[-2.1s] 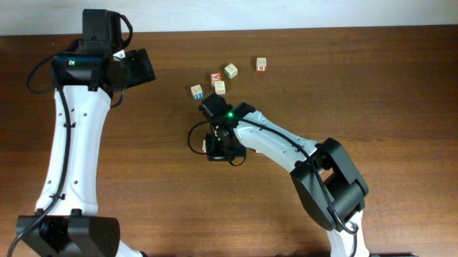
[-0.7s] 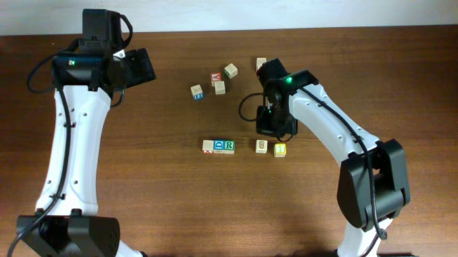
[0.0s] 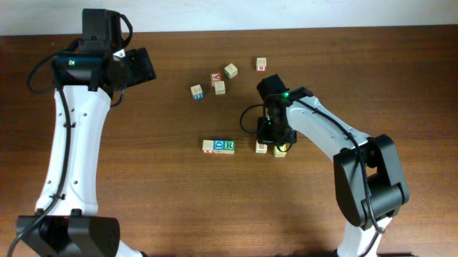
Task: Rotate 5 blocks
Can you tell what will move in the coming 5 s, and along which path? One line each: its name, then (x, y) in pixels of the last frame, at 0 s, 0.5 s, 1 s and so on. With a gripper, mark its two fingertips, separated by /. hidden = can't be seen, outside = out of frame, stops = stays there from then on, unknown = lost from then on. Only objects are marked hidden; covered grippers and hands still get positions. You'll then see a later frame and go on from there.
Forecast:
wooden block with red picture: (261, 146) (255, 147) (255, 147) (253, 147) (245, 148) (237, 148) stops
yellow letter block: (280, 150) (280, 150) (280, 150) (280, 150) (280, 150) (280, 150) (280, 150) (280, 150) (255, 149) (250, 149) (247, 149)
robot's right gripper: (269, 142)/(270, 142) (251, 144)/(252, 144) (261, 136)/(261, 136) (263, 147)/(263, 147) (252, 150)/(253, 150) (244, 149)/(244, 149) (276, 131)/(276, 131) (292, 152)/(292, 152) (262, 150)/(262, 151) (257, 149)/(257, 149) (254, 147)/(254, 147)

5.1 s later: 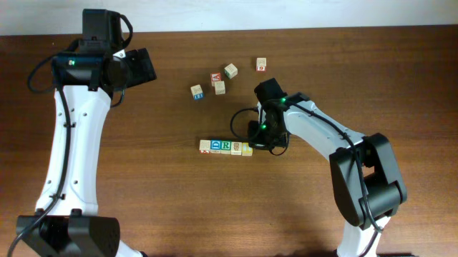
robot's left gripper: (114, 78)/(149, 67) (122, 76)/(154, 70) (154, 94)/(154, 94) (171, 122)/(171, 122) (179, 128)/(179, 128) (175, 128)/(175, 128) (186, 131)/(186, 131) (191, 140)/(191, 140) (193, 145)/(193, 145) (202, 146)/(202, 146) (202, 146)/(202, 146)
robot's right gripper: (254, 147)/(254, 147) (265, 132)/(265, 132) (271, 127)/(271, 127) (277, 133)/(278, 133) (286, 138)/(287, 138) (288, 137)/(289, 137) (274, 140)/(274, 140) (264, 143)/(264, 143) (262, 143)/(262, 144) (262, 144)/(262, 144) (261, 148)/(261, 148)

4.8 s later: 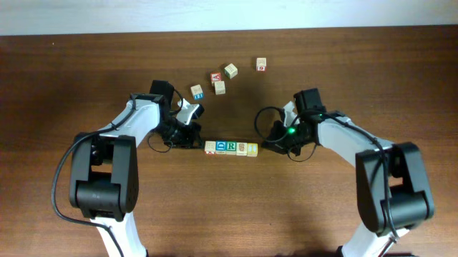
wooden block with red side: (210, 147) (210, 147) (210, 147) (210, 147) (210, 146) (209, 146) (208, 146) (203, 145) (199, 144) stops
blue D block: (220, 148) (220, 148) (220, 148) (221, 147) (221, 147) (220, 147) (219, 147) (213, 144) (208, 143) (206, 141) (205, 140)
green R block: (231, 148) (231, 148) (230, 148) (231, 148) (231, 148) (231, 148) (229, 148) (223, 144) (218, 142) (215, 139) (212, 137)
wooden block with red picture: (242, 149) (242, 149) (241, 149) (241, 149) (242, 149) (241, 149) (240, 149) (234, 143) (229, 141) (225, 137) (220, 133)
yellow letter block: (252, 150) (252, 150) (252, 150) (252, 150) (252, 150) (251, 150) (251, 150) (245, 143) (241, 140) (235, 135) (229, 130)
robot's right gripper: (263, 146)/(263, 146) (259, 148)/(259, 148) (259, 148)/(259, 148) (259, 149)/(259, 149) (259, 148)/(259, 148) (258, 149)/(258, 149) (258, 149)/(258, 149) (250, 140)/(251, 140) (246, 138)/(246, 138) (239, 129)/(240, 129) (233, 127)/(233, 127)

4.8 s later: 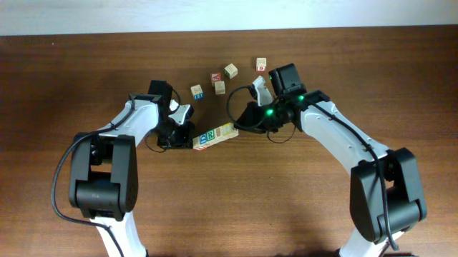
wooden block with red side: (198, 143) (198, 143) (199, 144) (205, 146) (208, 148) stops
wooden block with red picture: (221, 133) (219, 133) (216, 135) (211, 136) stops
yellow letter block: (230, 130) (227, 130) (222, 132) (213, 132) (208, 133) stops
robot's left gripper: (193, 146)/(193, 146) (193, 146)/(193, 146) (193, 146)/(193, 146) (197, 147)/(197, 147) (203, 147)/(203, 147) (204, 147)/(204, 147) (189, 134)/(189, 134) (179, 114)/(179, 114) (179, 114)/(179, 114) (179, 114)/(179, 114) (177, 109)/(177, 109)
robot's right gripper: (234, 127)/(234, 127) (230, 127)/(230, 127) (226, 128)/(226, 128) (215, 130)/(215, 130) (212, 129)/(212, 129) (209, 131)/(209, 131) (210, 130)/(210, 130) (210, 129)/(210, 129) (209, 126)/(209, 126) (209, 127)/(209, 127) (210, 116)/(210, 116)

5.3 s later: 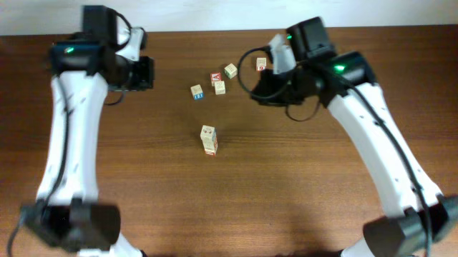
robot's left gripper: (153, 79)/(153, 79) (91, 80)/(127, 75) (84, 82)/(133, 75) (84, 82)/(133, 75) (84, 82)/(133, 75) (84, 82)/(133, 75) (84, 82)/(133, 75) (84, 82)/(133, 75) (84, 84)/(133, 77) (76, 92)/(126, 89) (93, 152)/(137, 147)
robot's right gripper: (251, 96)/(251, 96) (305, 96)/(328, 96) (333, 118)/(383, 118) (348, 101)/(401, 105) (353, 125)/(401, 124) (325, 154)/(364, 150) (324, 157)/(362, 153) stops

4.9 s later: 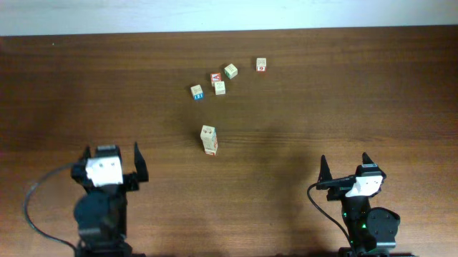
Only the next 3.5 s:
robot's left gripper: (91, 147)/(135, 143) (107, 157)/(149, 159) (110, 160)/(151, 163) stops

